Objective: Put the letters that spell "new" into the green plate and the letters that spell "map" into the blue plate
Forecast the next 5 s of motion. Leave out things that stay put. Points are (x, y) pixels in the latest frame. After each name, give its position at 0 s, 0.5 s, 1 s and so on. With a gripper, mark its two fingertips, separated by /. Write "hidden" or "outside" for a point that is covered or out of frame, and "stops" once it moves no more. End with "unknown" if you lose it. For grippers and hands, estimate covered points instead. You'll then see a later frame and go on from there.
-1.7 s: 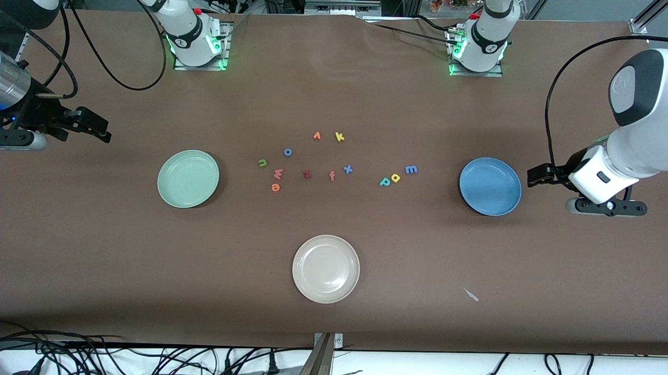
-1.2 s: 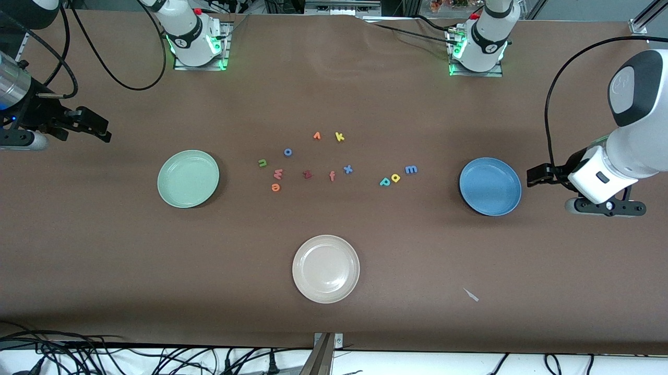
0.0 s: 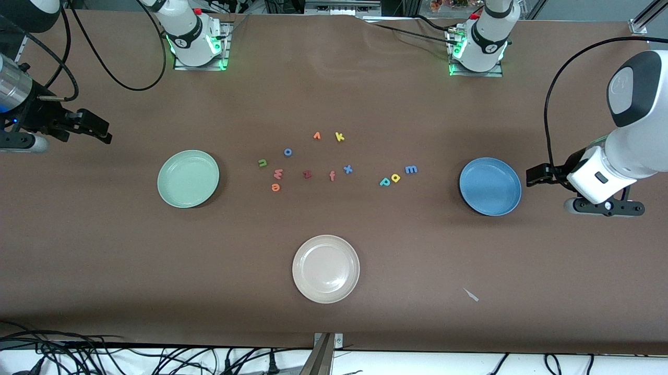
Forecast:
red letter w: (278, 174) (278, 174) (278, 174) (278, 174) (278, 174) (278, 174) (278, 174) (267, 177) (252, 180) (228, 183) (196, 184)
robot's left gripper: (529, 181)/(567, 183) (529, 181)/(567, 183) (527, 182)/(565, 184) (525, 184)/(563, 185) (509, 189)/(545, 190) (455, 193)/(486, 186) (411, 184)/(438, 176) (411, 170)/(431, 165) (405, 170)/(425, 165) (403, 167)/(421, 163) (406, 166)/(417, 164)
robot's right gripper: (69, 138)/(108, 140) (104, 145)/(141, 145) (179, 155)/(213, 157) (229, 163)/(259, 168) (253, 164)/(278, 170) (264, 167)/(285, 172) (268, 168)/(283, 172) (271, 171)/(283, 174) (266, 177)/(274, 178) (206, 185)/(214, 185) (182, 184)/(190, 184)

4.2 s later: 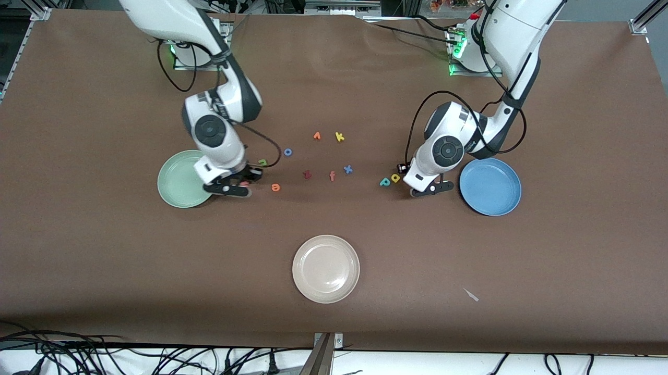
red letter w: (244, 182) (212, 183) (187, 184) stops
robot's left gripper: (404, 168)/(423, 164) (404, 167)/(418, 164) (406, 166)/(417, 164) (415, 167)/(427, 165) (460, 169)/(473, 167) (498, 173)/(510, 173) (488, 175)/(500, 175) (485, 183)/(509, 183) (458, 180)/(487, 177) (422, 179)/(450, 173) (397, 183)/(422, 175)
robot's right gripper: (240, 180)/(248, 181) (189, 186)/(197, 186) (180, 182)/(191, 182) (186, 181)/(214, 181) (234, 178)/(260, 186) (259, 181)/(280, 190) (263, 184)/(282, 192) (272, 187)/(279, 190) (247, 189)/(255, 191) (188, 186)/(197, 186) (173, 183)/(185, 183)

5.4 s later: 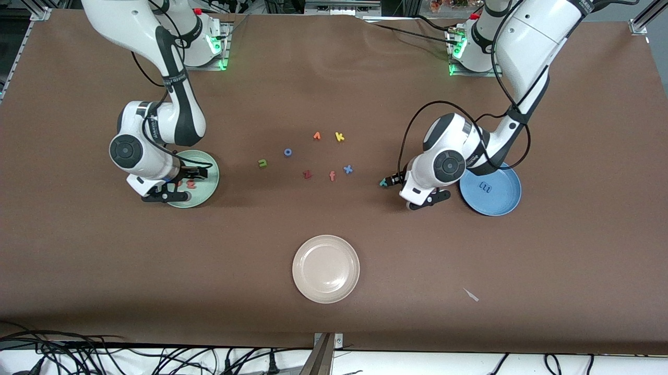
green letter n: (262, 162) (262, 162) hidden hidden hidden hidden hidden (187, 177) hidden hidden (187, 177)
robot's left gripper: (392, 178)/(415, 170) (389, 177)/(408, 170) (390, 176)/(406, 170) (391, 177)/(407, 171) (391, 177)/(408, 171) (392, 177)/(407, 171) (392, 176)/(405, 172) (394, 176)/(402, 173) (394, 175)/(402, 173) (405, 173)/(413, 170) (458, 171)/(467, 169)
robot's right gripper: (175, 178)/(200, 177) (226, 169)/(253, 174) (243, 167)/(267, 173) (250, 163)/(269, 168) (258, 163)/(267, 165) (249, 166)/(258, 168) (192, 173)/(202, 174) (178, 176)/(187, 176) (176, 176)/(193, 177) (169, 188)/(197, 187) (136, 191)/(169, 186)

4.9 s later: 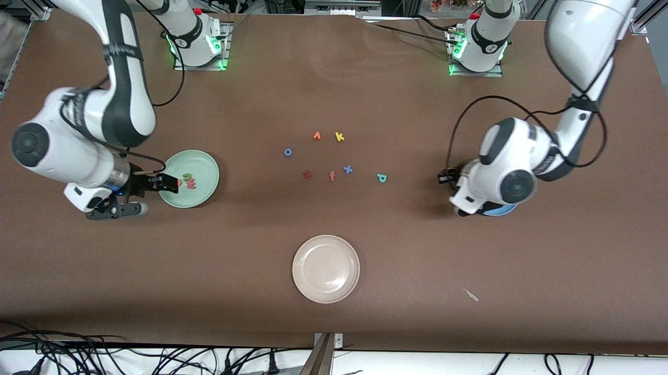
robot's left gripper: (448, 170)/(457, 168) (494, 172)/(503, 171) (490, 170)/(499, 170) (487, 176)/(506, 174) (453, 178)/(481, 172) (417, 183)/(443, 174) (397, 185)/(421, 174) (392, 184)/(416, 173) (388, 183)/(412, 173) (382, 184)/(405, 172) (375, 181)/(395, 170)
robot's right gripper: (143, 193)/(174, 189) (88, 163)/(127, 156) (64, 149)/(106, 142) (55, 135)/(96, 131) (51, 126)/(91, 123) (53, 129)/(92, 127) (35, 128)/(74, 129) stops

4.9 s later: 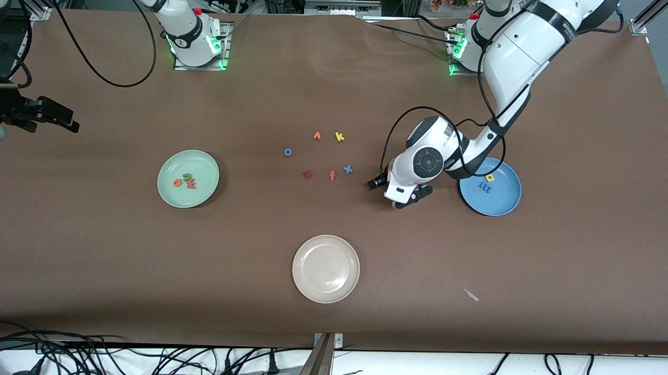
robot's left gripper: (374, 181)/(396, 170) (377, 179)/(390, 172) (378, 178)/(387, 173) (379, 177)/(386, 173) (398, 181)/(406, 176) (448, 181)/(457, 178) (485, 181)/(494, 180) (488, 181)/(496, 180) (486, 189)/(509, 186) (511, 191)/(544, 189) (524, 192)/(560, 191)

